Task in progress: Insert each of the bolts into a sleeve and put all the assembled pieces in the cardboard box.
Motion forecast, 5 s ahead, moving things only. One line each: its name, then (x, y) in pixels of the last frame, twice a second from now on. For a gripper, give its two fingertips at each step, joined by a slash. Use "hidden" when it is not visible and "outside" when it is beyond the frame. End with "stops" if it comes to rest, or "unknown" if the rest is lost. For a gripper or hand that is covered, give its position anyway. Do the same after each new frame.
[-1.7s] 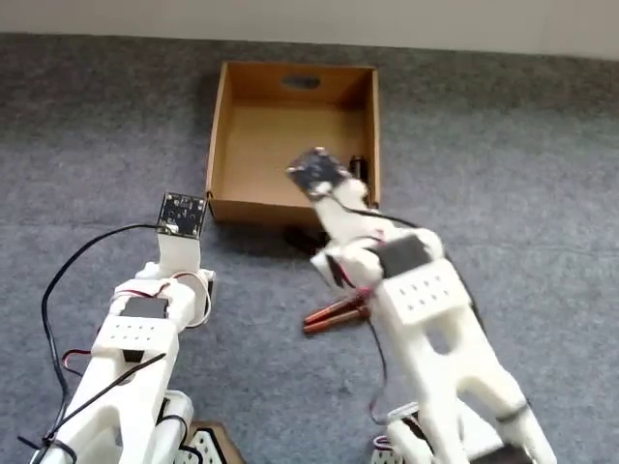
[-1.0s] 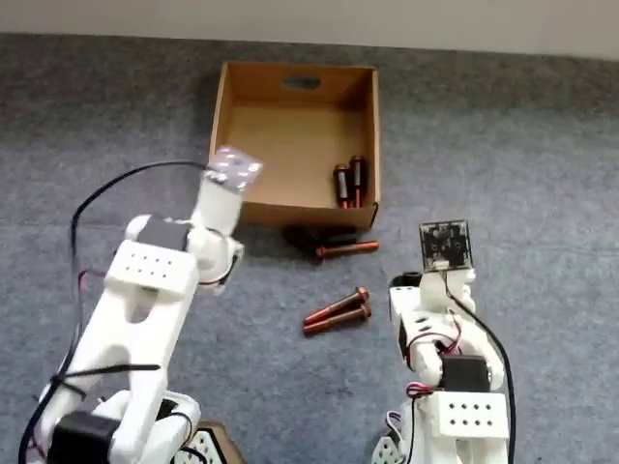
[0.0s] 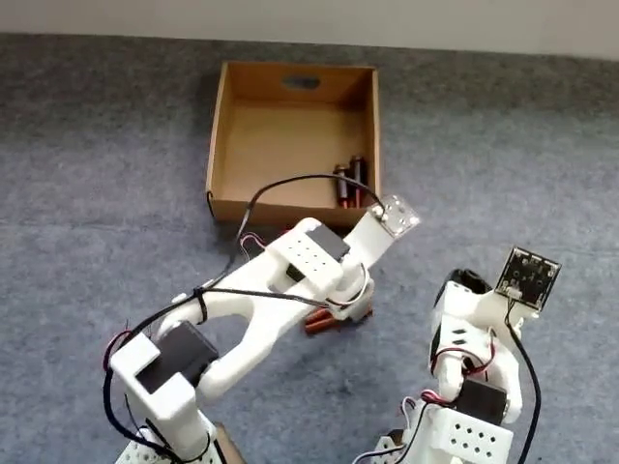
copper bolt: (337, 305) (335, 304) (333, 302) (333, 303) (334, 304) (335, 305) hidden (293, 295) (241, 305) (230, 308) (231, 308)
copper bolt: (338, 320) (337, 317) (337, 314) (338, 320) (341, 334) (343, 344) stops
left gripper: (334, 291)/(349, 310) (331, 287)/(346, 305) (328, 283)/(342, 301) (330, 284)/(343, 301) (335, 289)/(346, 305) (336, 291)/(347, 305) (326, 283)/(337, 295) (304, 281)/(315, 292) (248, 286)/(259, 295) (237, 288)/(249, 297) (238, 288)/(250, 297)

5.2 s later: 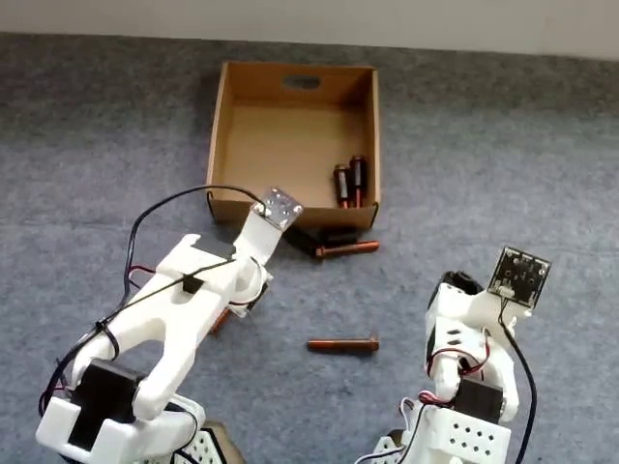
copper bolt: (231, 307) (186, 253) (141, 199) (204, 168) (318, 150) (357, 151) (371, 151) (369, 152) (356, 147) (361, 144) (368, 161)
black sleeve: (463, 282) (420, 252) (377, 221) (357, 213) (359, 213) (360, 213) hidden hidden (360, 213) (360, 213) hidden
left gripper: (238, 288)/(250, 297) (184, 242)/(202, 246) (130, 197)/(154, 195) (191, 167)/(216, 166) (306, 146)/(329, 152) (347, 146)/(369, 153) (362, 145)/(384, 154) (360, 146)/(382, 155) (345, 141)/(368, 148) (351, 137)/(374, 146) (359, 154)/(380, 164)
right gripper: (453, 276)/(474, 285) (408, 246)/(432, 248) (364, 216)/(389, 212) (343, 210)/(370, 204) stops

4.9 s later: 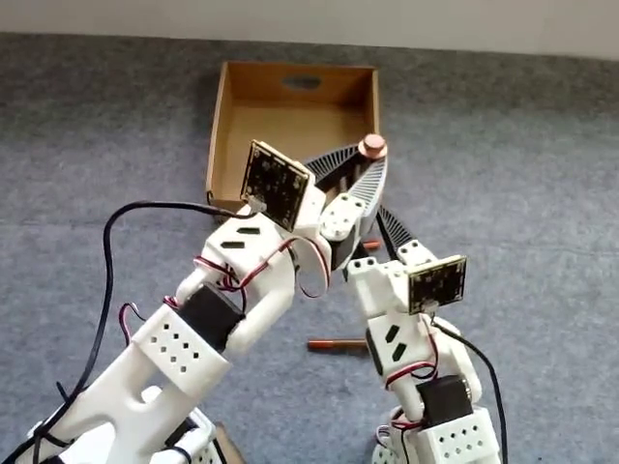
copper bolt: (369, 156) (361, 182) (342, 203) (353, 188) (364, 173) hidden hidden (319, 181) hidden hidden (321, 186)
black sleeve: hidden hidden (345, 218) (354, 200) (363, 181) hidden hidden hidden hidden hidden (321, 191)
left gripper: (361, 149)/(382, 159) (351, 175)/(371, 185) (330, 201)/(351, 211) (251, 228)/(273, 234) (172, 255)/(195, 257) (185, 277)/(200, 279) (190, 285)/(202, 288) stops
right gripper: (347, 209)/(372, 203) (346, 212)/(370, 206) (337, 219)/(360, 213) (343, 198)/(368, 191) (349, 176)/(375, 170) (338, 169)/(358, 165) (325, 174)/(342, 172) (315, 185)/(333, 183) (311, 189)/(332, 186) (313, 186)/(337, 181) (322, 171)/(346, 165)

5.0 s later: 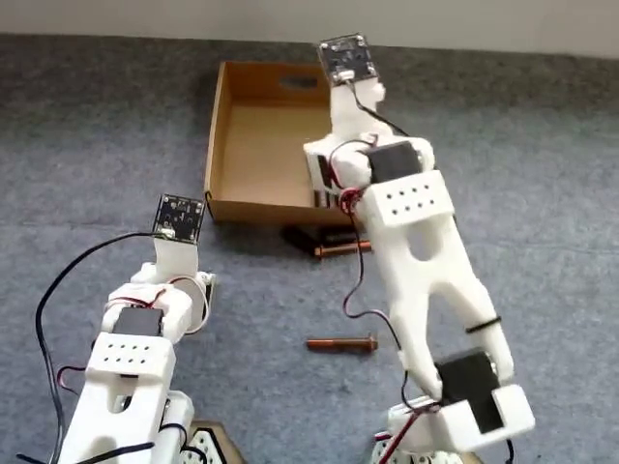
right gripper: (322, 171)/(346, 165) (313, 197)/(335, 187) (305, 223)/(324, 209) (296, 248)/(313, 231) (297, 252)/(313, 234) (293, 246)/(309, 228) (291, 246)/(308, 227) (294, 249)/(308, 230) (297, 252)/(309, 232) stops

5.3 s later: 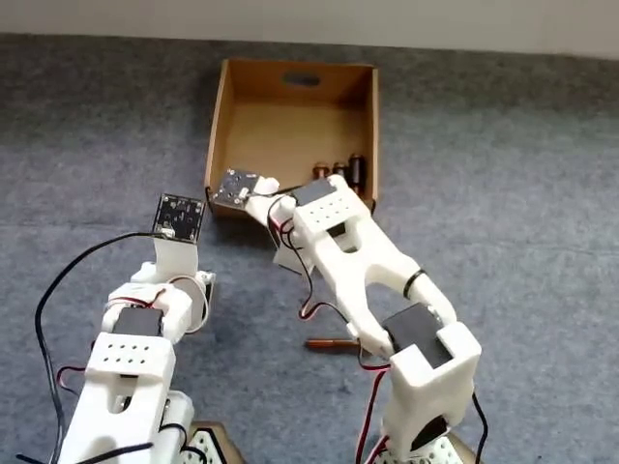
left gripper: (190, 287)/(202, 290) (190, 287)/(202, 290) (190, 287)/(202, 290) (190, 287)/(202, 290) (190, 287)/(202, 290) (190, 287)/(202, 290) (190, 287)/(202, 290) (190, 287)/(202, 290) (190, 287)/(202, 290) (190, 287)/(202, 290) (226, 297)/(239, 307)
right gripper: (295, 252)/(309, 234) (292, 252)/(307, 233) (298, 254)/(308, 234) (294, 256)/(303, 238) (292, 257)/(301, 241) (294, 272)/(305, 259) (306, 303)/(317, 290) (309, 310)/(320, 298) (310, 310)/(322, 298) (341, 277)/(356, 268) (402, 266)/(423, 264)

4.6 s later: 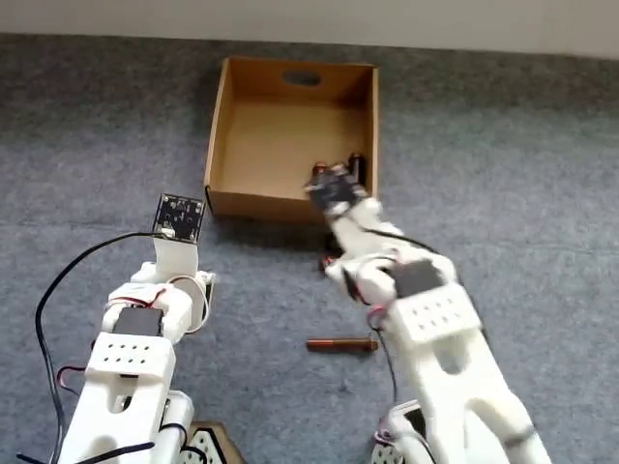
copper bolt: (343, 344) (343, 344) (343, 344) (343, 344) (343, 343) hidden hidden (230, 309) (231, 308) hidden (238, 191)
black sleeve: hidden (441, 264) (476, 265) (485, 265) (485, 265) (485, 265) (482, 268) (482, 269) (477, 268) (455, 263) (399, 246)
left gripper: (190, 287)/(202, 290) (236, 300)/(248, 312) (294, 322)/(305, 344) (331, 328)/(340, 351) (344, 332)/(349, 349) (309, 316)/(316, 328) (248, 298)/(258, 308) (238, 292)/(249, 302) (237, 288)/(248, 298) (230, 269)/(242, 278) (227, 216)/(246, 223)
right gripper: (348, 269)/(365, 260) (416, 265)/(437, 265) (463, 263)/(486, 271) (472, 263)/(494, 273) (472, 263)/(494, 273) (472, 263)/(494, 273) (470, 265)/(492, 275) (469, 266)/(491, 276) (465, 265)/(487, 274) (443, 261)/(465, 268) (387, 246)/(410, 247)

